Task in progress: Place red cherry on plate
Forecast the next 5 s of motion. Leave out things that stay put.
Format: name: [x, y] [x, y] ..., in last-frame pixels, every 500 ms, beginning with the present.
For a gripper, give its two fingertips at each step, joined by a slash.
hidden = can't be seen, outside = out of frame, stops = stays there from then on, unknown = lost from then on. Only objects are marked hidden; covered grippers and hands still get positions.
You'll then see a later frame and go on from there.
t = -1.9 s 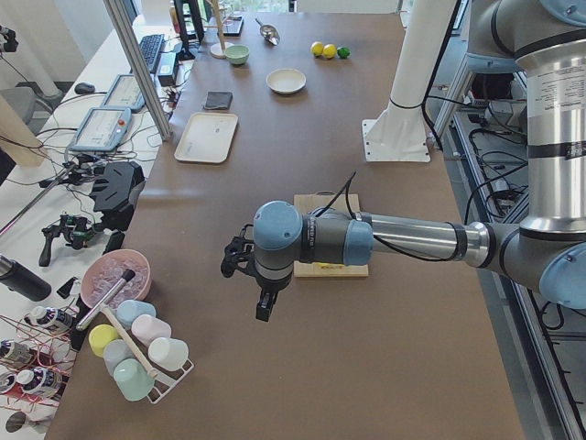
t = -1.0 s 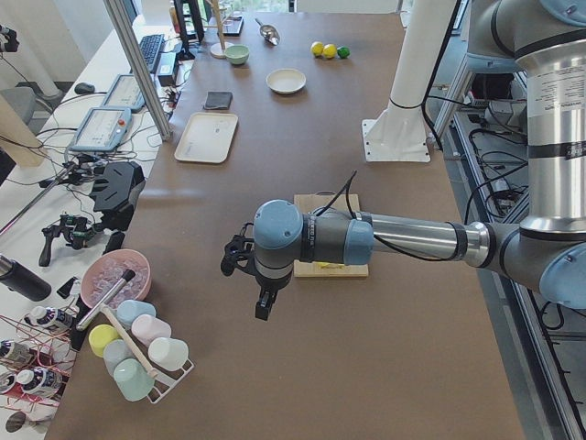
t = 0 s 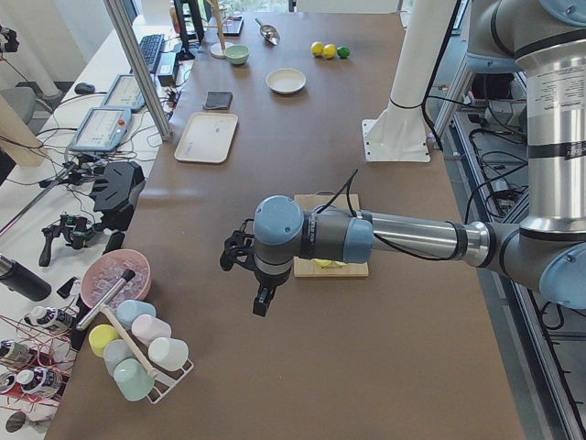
left gripper: [258, 315]/[260, 310] [259, 314]/[260, 309] [259, 313]/[261, 308] [259, 312]/[261, 307] [259, 311]/[261, 306] [259, 309]/[261, 304] [258, 307]/[260, 302] [258, 306]/[260, 300] [258, 305]/[260, 299] [258, 303]/[260, 298] [267, 289]/[268, 284]
right gripper: outside outside outside outside [293, 24]/[293, 21] [290, 39]/[290, 36] [286, 55]/[286, 52] [284, 65]/[284, 63] [285, 70]/[285, 67] stops

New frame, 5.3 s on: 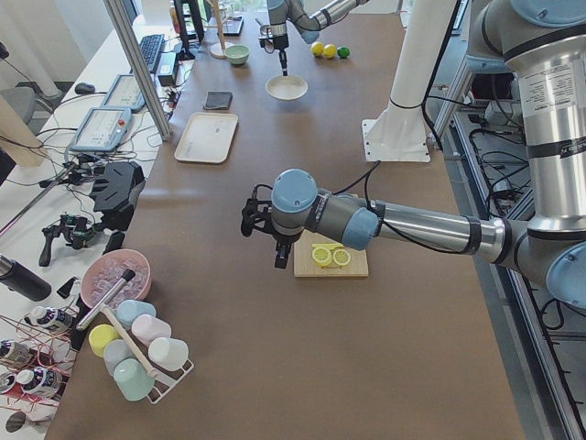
cream round plate: [287, 87] [290, 102] [293, 118] [296, 127] stops
dark red cherry: hidden hidden [310, 215] [310, 215] [309, 213] [304, 199] [298, 185] [295, 151] [296, 136] [298, 138] [299, 140]
left gripper: [279, 268]/[281, 263] [297, 250]/[298, 246] [314, 233]/[315, 228] [323, 223]/[324, 220] [322, 219]/[323, 216] [316, 202]/[317, 199] [310, 185]/[311, 182] [306, 147]/[308, 145] [303, 133]/[304, 131] [300, 138]/[301, 134] [297, 142]/[297, 138]
right gripper: [285, 76]/[285, 74] [289, 90]/[289, 88] [294, 104]/[294, 103] [297, 113]/[297, 111] [297, 113]/[297, 111] [291, 95]/[291, 92] [284, 76]/[284, 72] [280, 66]/[280, 62] [279, 61]/[279, 57] [278, 57]/[278, 54] [277, 53]/[277, 50]

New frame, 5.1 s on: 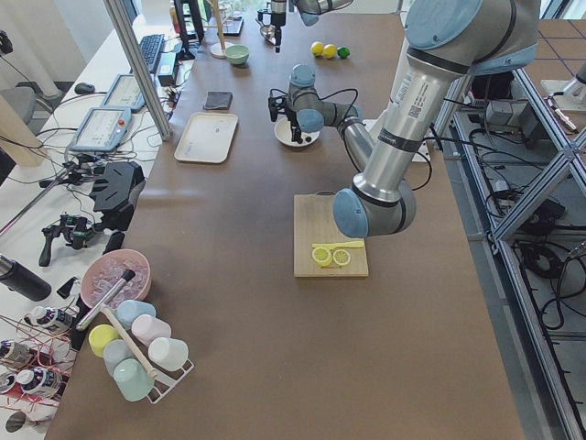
left gripper: [297, 143]/[297, 138] [278, 184]/[279, 180] [258, 238]/[261, 235] [253, 278]/[256, 274] [252, 314]/[255, 308] [261, 318]/[263, 312] [269, 322]/[270, 317] stops
right gripper: [277, 52]/[277, 49] [275, 42]/[275, 39] [275, 30]/[275, 27] [278, 21]/[278, 19] [280, 14]/[280, 11] outside outside outside outside outside outside

